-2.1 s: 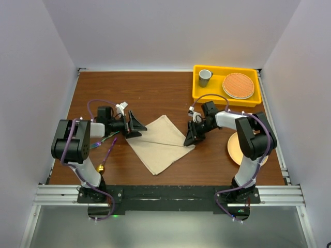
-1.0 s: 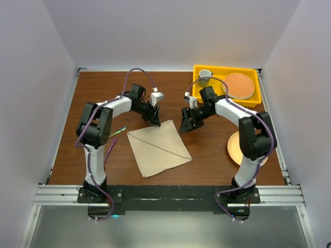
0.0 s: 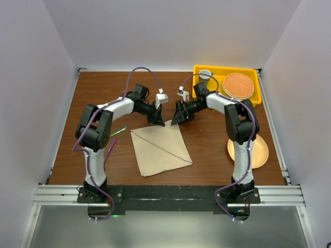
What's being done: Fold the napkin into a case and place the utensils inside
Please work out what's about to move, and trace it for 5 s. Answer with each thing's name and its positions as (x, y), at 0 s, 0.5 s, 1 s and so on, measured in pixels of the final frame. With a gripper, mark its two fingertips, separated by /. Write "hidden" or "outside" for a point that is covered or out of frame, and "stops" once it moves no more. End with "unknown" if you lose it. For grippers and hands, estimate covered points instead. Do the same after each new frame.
beige cloth napkin: (161, 148) (161, 148) (161, 147) (162, 147) (164, 147) (165, 148) (166, 147) (168, 132) (167, 98) (162, 92) (163, 110)
robot's left gripper: (165, 125)/(165, 125) (164, 124)/(165, 126) (145, 118)/(147, 126) (145, 126)/(146, 133) (144, 124)/(145, 133) (149, 124)/(149, 134) (146, 135)/(146, 137) (146, 125)/(146, 125) (146, 88)/(146, 88) (141, 69)/(141, 69) (138, 113)/(138, 113)
robot's right gripper: (172, 124)/(178, 123) (170, 129)/(171, 129) (168, 128)/(168, 128) (168, 129)/(168, 129) (169, 129)/(169, 129) (169, 130)/(169, 130) (169, 129)/(169, 129) (173, 119)/(173, 119) (179, 88)/(179, 88) (176, 74)/(176, 73) (172, 114)/(172, 114)

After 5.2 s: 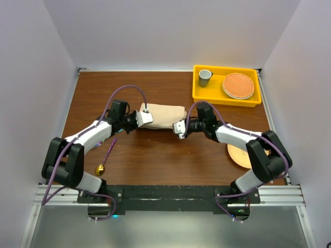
beige cloth napkin: (163, 116) (163, 129) (164, 139) (162, 141) (162, 140) (161, 139) (161, 139) (161, 139) (161, 139) (162, 141) (162, 142)
robot's left gripper: (138, 125)/(138, 125) (141, 143)/(141, 143) (138, 146)/(138, 159) (143, 140)/(144, 148) (146, 149)/(146, 150) (142, 153)/(142, 154) (166, 143)/(166, 148) (177, 157)/(177, 164) (179, 158)/(179, 159) (181, 154)/(181, 154) (178, 162)/(176, 168)
robot's right gripper: (172, 126)/(172, 126) (174, 147)/(174, 146) (182, 164)/(173, 154) (184, 152)/(182, 138) (182, 144)/(184, 142) (169, 131)/(172, 130) (185, 142)/(188, 142) (190, 152)/(191, 152) (189, 152)/(190, 153) (189, 152)/(190, 152) (188, 145)/(188, 145)

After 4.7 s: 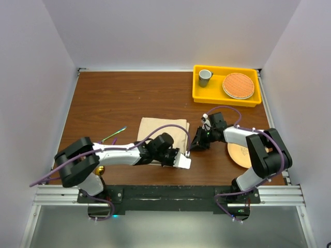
robot's left gripper: (179, 161)/(179, 161) (176, 150)/(175, 160) (160, 133)/(164, 142) (155, 131)/(159, 139) (152, 132)/(156, 140) (150, 135)/(154, 143) (147, 138)/(151, 146) (145, 137)/(149, 145) (145, 138)/(149, 146) (139, 128)/(149, 138) (136, 99)/(149, 110)
robot's right gripper: (188, 149)/(189, 149) (185, 136)/(188, 137) (183, 123)/(187, 125) (184, 124)/(188, 126) (184, 123)/(186, 124) (185, 121)/(185, 121) (188, 129)/(188, 129) (187, 119)/(187, 119) (191, 124)/(191, 124) (182, 115)/(194, 116) (178, 93)/(189, 90)

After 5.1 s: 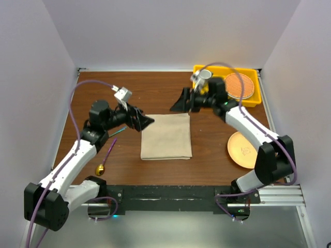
beige cloth napkin: (166, 137) (166, 137) (166, 137) (167, 137) (167, 137) (168, 138) (166, 140) (163, 145) stops
robot's left gripper: (143, 112)/(154, 120) (156, 150)/(163, 148) (151, 160)/(158, 154) (161, 151)/(166, 150) (160, 150)/(167, 144) (158, 144)/(165, 141) (159, 130)/(167, 127) (150, 139)/(158, 136) (135, 105)/(146, 108) (138, 119)/(144, 120) (142, 119)/(146, 120)
robot's right gripper: (170, 110)/(179, 110) (165, 148)/(173, 153) (170, 152)/(178, 158) (171, 140)/(178, 146) (176, 147)/(183, 154) (175, 122)/(182, 128) (174, 115)/(180, 122) (174, 125)/(180, 132) (184, 121)/(193, 123) (186, 128)/(191, 129) (184, 127)/(188, 128)

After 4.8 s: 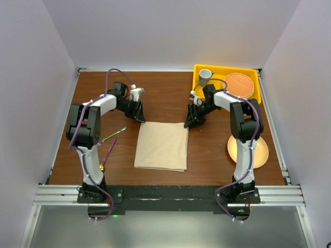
beige cloth napkin: (162, 146) (162, 146) (161, 146) (161, 146) (161, 146) (162, 146) (161, 147) (160, 147) (161, 150) (160, 154) (159, 155)
robot's left gripper: (140, 120)/(145, 121) (141, 120)/(144, 120) (141, 120)/(144, 121) (141, 120)/(143, 121) (141, 120)/(143, 120) (141, 120)/(142, 120) (138, 119)/(143, 121) (129, 112)/(136, 114) (124, 116)/(132, 117) (121, 119)/(130, 121) (124, 118)/(130, 128)
robot's right gripper: (185, 127)/(188, 128) (185, 126)/(190, 127) (184, 121)/(190, 123) (185, 123)/(188, 124) (185, 124)/(187, 125) (186, 125)/(186, 125) (182, 122)/(182, 122) (176, 127)/(176, 127) (175, 139)/(175, 139) (180, 155)/(180, 155) (178, 156)/(178, 156)

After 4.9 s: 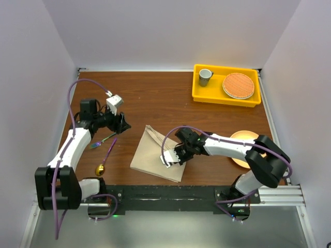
beige cloth napkin: (159, 156) (159, 154) (159, 154) (160, 154) (164, 150) stops
robot's left gripper: (123, 120)/(130, 126) (141, 117)/(142, 125) (148, 120)/(147, 127) (149, 125)/(148, 128) (145, 125)/(145, 125) (146, 127)/(146, 127) (148, 150)/(148, 150) (147, 143)/(147, 143) (149, 138)/(149, 145) (149, 142)/(149, 149) (148, 144)/(148, 144)
robot's right gripper: (178, 158)/(178, 158) (178, 155)/(178, 155) (178, 155)/(178, 155) (178, 155)/(178, 155) (181, 142)/(181, 142) (185, 142)/(185, 142) (189, 151)/(189, 151) (188, 149)/(188, 149) (188, 148)/(188, 148) (188, 148)/(188, 148) (186, 145)/(186, 145)

